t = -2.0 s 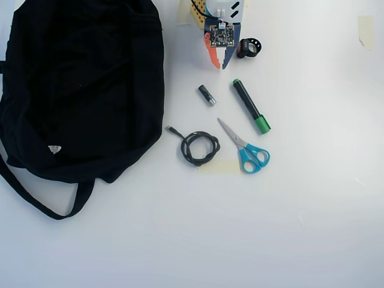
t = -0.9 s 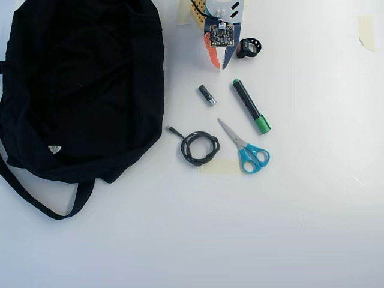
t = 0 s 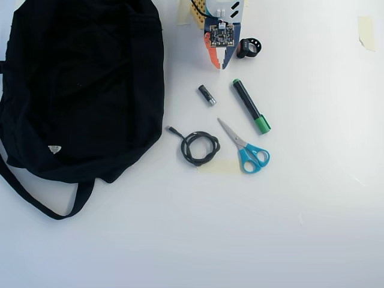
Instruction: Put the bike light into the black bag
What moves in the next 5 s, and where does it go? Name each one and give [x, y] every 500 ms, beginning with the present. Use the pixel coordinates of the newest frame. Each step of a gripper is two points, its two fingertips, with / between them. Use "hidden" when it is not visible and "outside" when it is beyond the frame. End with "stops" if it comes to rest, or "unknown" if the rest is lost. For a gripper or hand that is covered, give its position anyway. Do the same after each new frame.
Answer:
orange and blue gripper: [219, 68]/[224, 68] [219, 68]/[224, 68] [228, 76]/[232, 77] [241, 92]/[246, 92] [235, 137]/[241, 138] [215, 171]/[221, 173] [232, 145]/[238, 146] [279, 85]/[284, 83] [290, 48]/[295, 46] [272, 37]/[277, 35] [253, 36]/[268, 37]

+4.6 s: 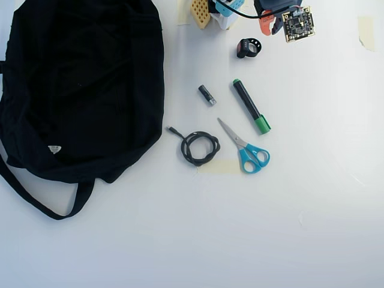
black bike light with strap: [249, 48] [249, 48] [249, 48] [249, 48] [249, 48] [249, 48] [250, 48] [256, 50] [277, 55] [292, 60] [277, 71]
orange and blue gripper: [268, 35]/[273, 34] [249, 37]/[267, 37] [231, 38]/[261, 40] [219, 41]/[256, 44] [217, 46]/[252, 47] [215, 47]/[250, 49] [228, 49]/[251, 49] [242, 53]/[256, 51] [263, 61]/[277, 58] [275, 71]/[292, 67] [259, 82]/[277, 78]

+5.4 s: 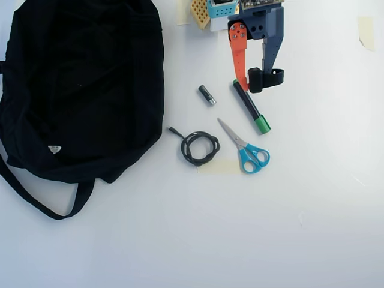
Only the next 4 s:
black bike light with strap: [265, 80] [206, 95] [116, 70] [82, 40] [81, 60] stops
orange and blue gripper: [247, 91]/[265, 87] [188, 99]/[207, 97] [105, 62]/[118, 74] [75, 31]/[82, 39] [106, 20]/[135, 49] [189, 53]/[200, 62] [219, 70]/[224, 70] stops

